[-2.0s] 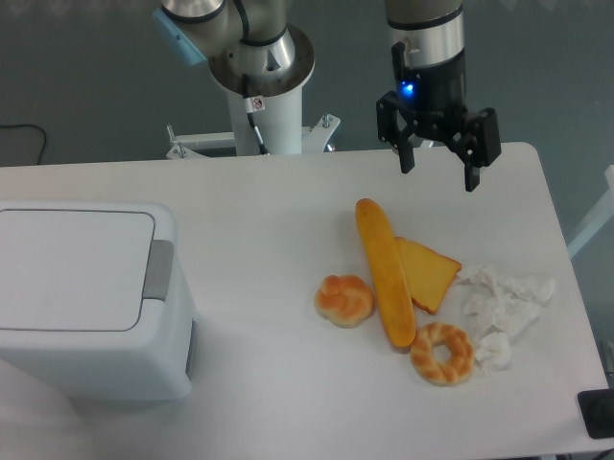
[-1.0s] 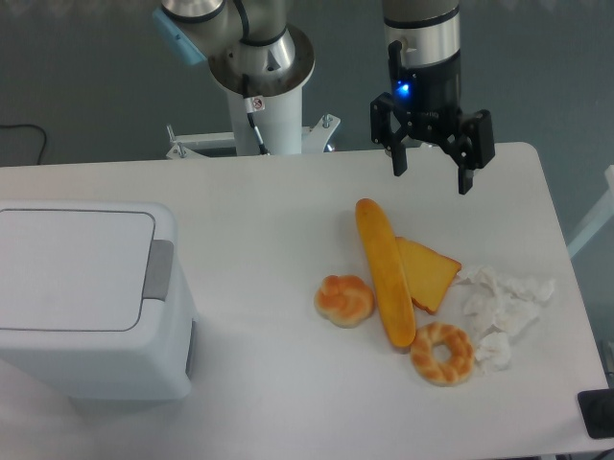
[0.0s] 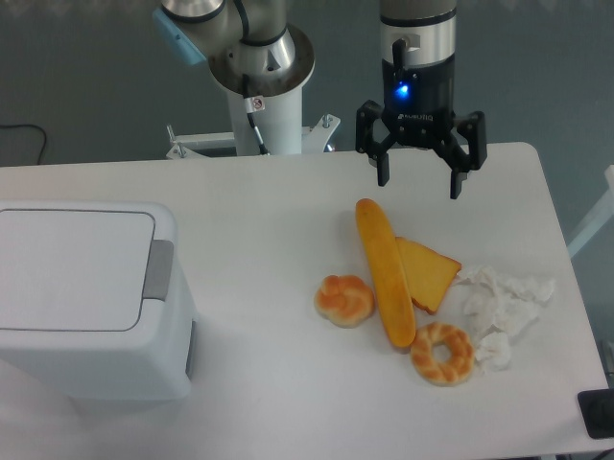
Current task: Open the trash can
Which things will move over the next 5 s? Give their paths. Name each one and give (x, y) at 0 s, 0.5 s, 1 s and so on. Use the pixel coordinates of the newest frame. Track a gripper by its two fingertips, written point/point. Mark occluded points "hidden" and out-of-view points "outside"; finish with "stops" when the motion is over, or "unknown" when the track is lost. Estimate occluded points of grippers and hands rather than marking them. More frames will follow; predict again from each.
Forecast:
gripper: (453, 195)/(386, 184) (445, 196)/(374, 192) (427, 204)/(354, 205) (363, 221)/(292, 225) (319, 239)/(249, 243) (288, 254)/(217, 256) (277, 257)/(206, 258) (272, 259)/(201, 259) (259, 265)/(188, 265) (257, 270)/(187, 269) (251, 273)/(181, 273)

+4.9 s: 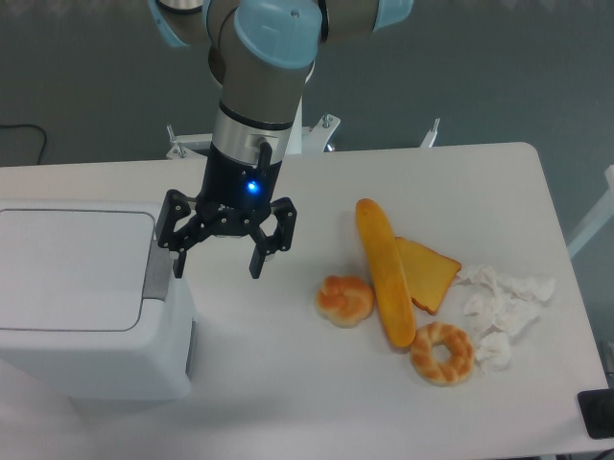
gripper: (252, 273)/(181, 272) (245, 276)/(174, 275) (245, 276)/(175, 275) (244, 276)/(174, 275) (244, 277)/(173, 276) (241, 279)/(171, 277) (241, 279)/(171, 278) (242, 280)/(172, 279) (242, 280)/(172, 279) (246, 277)/(175, 275) (267, 275)/(195, 273)

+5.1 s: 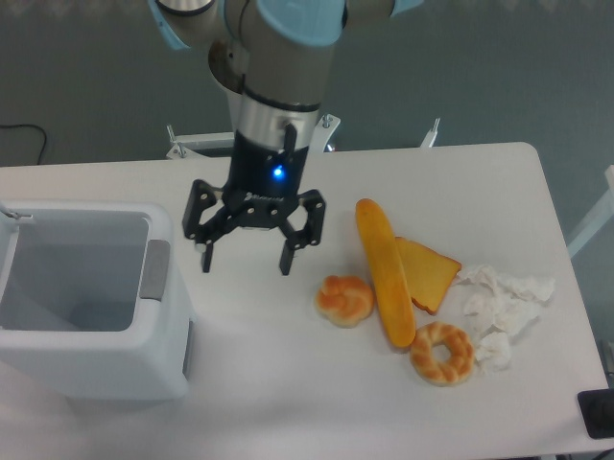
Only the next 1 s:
gripper: (277, 271)/(205, 269) (347, 249)/(272, 241) (420, 230)/(350, 225)

